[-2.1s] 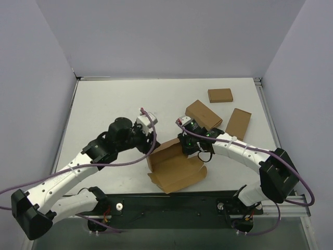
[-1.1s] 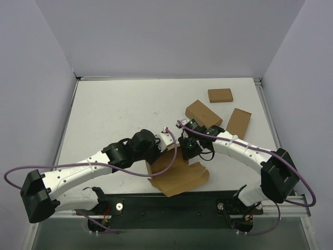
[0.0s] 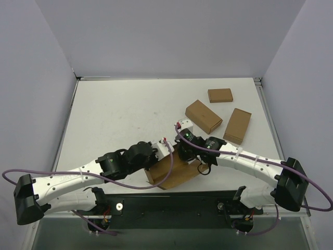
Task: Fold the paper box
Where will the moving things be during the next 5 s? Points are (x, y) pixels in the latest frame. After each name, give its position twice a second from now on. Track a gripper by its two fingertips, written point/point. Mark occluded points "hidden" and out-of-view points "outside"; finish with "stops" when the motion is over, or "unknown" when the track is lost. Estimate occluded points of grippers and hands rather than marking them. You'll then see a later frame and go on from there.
brown paper box: (174, 167) (176, 162) (167, 151) (165, 152) (163, 152) (161, 153) (160, 152) (159, 151) (160, 151) (161, 147) (162, 142)
robot's left gripper: (157, 154)/(157, 154) (154, 151)/(154, 151) (147, 152)/(147, 152) (146, 152)/(157, 154) (136, 142)/(146, 141) (139, 136)/(148, 136) (143, 138)/(151, 138) (144, 136)/(152, 137) (136, 140)/(146, 141) (134, 137)/(145, 137) (131, 122)/(143, 124)
robot's right gripper: (181, 152)/(183, 151) (182, 147)/(195, 145) (196, 142)/(209, 145) (192, 155)/(205, 158) (186, 154)/(199, 157) (178, 148)/(190, 151) (172, 143)/(184, 147) (172, 142)/(184, 145) (182, 157)/(195, 159) (171, 177)/(180, 176) (163, 169)/(172, 169)

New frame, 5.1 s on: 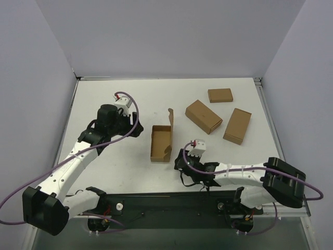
brown paper box: (163, 140) (163, 139) (163, 139) (171, 139) (173, 142) (174, 148) (174, 153) (174, 150) (174, 147) (174, 148) (173, 145)
robot's left gripper: (131, 126)/(143, 128) (136, 125)/(147, 128) (135, 124)/(146, 127) (135, 124)/(146, 129) (140, 127)/(150, 135) (144, 128)/(152, 137) (153, 134)/(155, 137) stops
robot's right gripper: (176, 161)/(185, 162) (181, 140)/(195, 141) (170, 128)/(183, 128) (178, 125)/(180, 125) (178, 131)/(179, 129) (178, 136)/(179, 134) (178, 137)/(179, 135) (185, 135)/(193, 127) (196, 141)/(207, 134) (195, 139)/(204, 134) (194, 137)/(196, 136)

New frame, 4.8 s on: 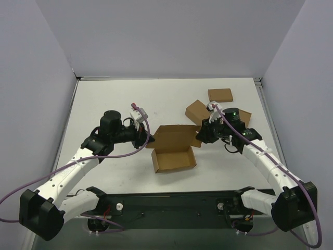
brown paper box: (174, 148) (171, 142) (171, 143) (174, 142) (176, 144) (175, 144) (173, 140) (172, 140) (173, 144) (178, 151) (175, 157)
robot's left gripper: (155, 138)/(155, 138) (153, 131)/(153, 131) (154, 132)/(154, 132) (156, 132)/(156, 132) (158, 135)/(158, 135) (159, 139)/(159, 139) (158, 123)/(158, 123) (155, 129)/(155, 129) (157, 135)/(157, 135) (161, 140)/(161, 140) (159, 144)/(159, 144)
robot's right gripper: (196, 137)/(199, 136) (193, 136)/(195, 136) (192, 138)/(194, 137) (193, 134)/(195, 134) (194, 136)/(196, 136) (194, 143)/(196, 143) (191, 130)/(193, 130) (188, 134)/(190, 134) (186, 141)/(192, 142) (187, 144)/(205, 147) (193, 140)/(211, 144)

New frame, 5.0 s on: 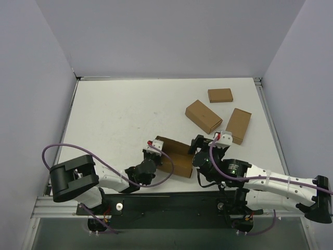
brown paper box: (174, 157) (172, 162) (171, 167) (170, 170) (170, 170) (170, 170) (168, 172) (166, 173) (164, 173) (165, 172) (168, 171)
robot's left gripper: (159, 145)/(159, 145) (158, 149)/(158, 149) (156, 153)/(159, 154) (152, 157)/(159, 161) (144, 158)/(152, 163) (155, 135)/(163, 139) (158, 166)/(162, 168) (157, 164)/(162, 167) (156, 170)/(159, 171) (143, 141)/(152, 144) (128, 133)/(138, 135)
robot's right gripper: (193, 140)/(210, 144) (185, 144)/(201, 149) (185, 153)/(198, 156) (185, 156)/(196, 159) (186, 157)/(197, 159) (183, 159)/(192, 160) (178, 169)/(187, 169) (175, 173)/(184, 173) (176, 177)/(185, 176) (168, 179)/(185, 169) (152, 191)/(164, 174)

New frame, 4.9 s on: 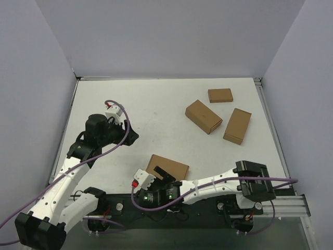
brown paper box: (167, 171) (173, 165) (174, 163) (175, 162) (175, 161) (175, 164) (175, 160) stops
robot's left gripper: (128, 133)/(138, 135) (126, 133)/(137, 135) (127, 134)/(137, 136) (127, 133)/(137, 136) (127, 134)/(138, 136) (128, 134)/(138, 137) (129, 136)/(139, 138) (136, 137)/(144, 141) (149, 141)/(156, 147) (151, 140)/(158, 146) (154, 143)/(157, 145)
robot's right gripper: (152, 191)/(164, 174) (162, 177)/(166, 172) (162, 180)/(168, 172) (171, 174)/(173, 170) (173, 170)/(174, 168) (172, 166)/(173, 164) (177, 153)/(178, 151) (171, 150)/(181, 137) (190, 162)/(205, 158) (188, 163)/(198, 161) (192, 163)/(197, 162)

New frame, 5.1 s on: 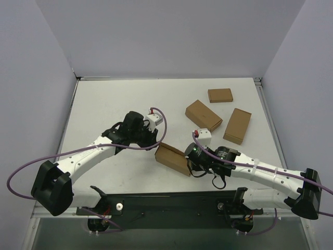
brown paper box: (175, 159) (174, 158) (174, 157) (175, 158) (176, 159) (176, 161) (174, 161) (171, 162) stops
robot's left gripper: (155, 143)/(157, 145) (157, 144)/(157, 144) (157, 144)/(157, 144) (160, 144)/(160, 144) (161, 147)/(161, 147) (159, 149)/(159, 149) (155, 152)/(155, 152) (151, 152)/(158, 154) (148, 154)/(158, 157) stops

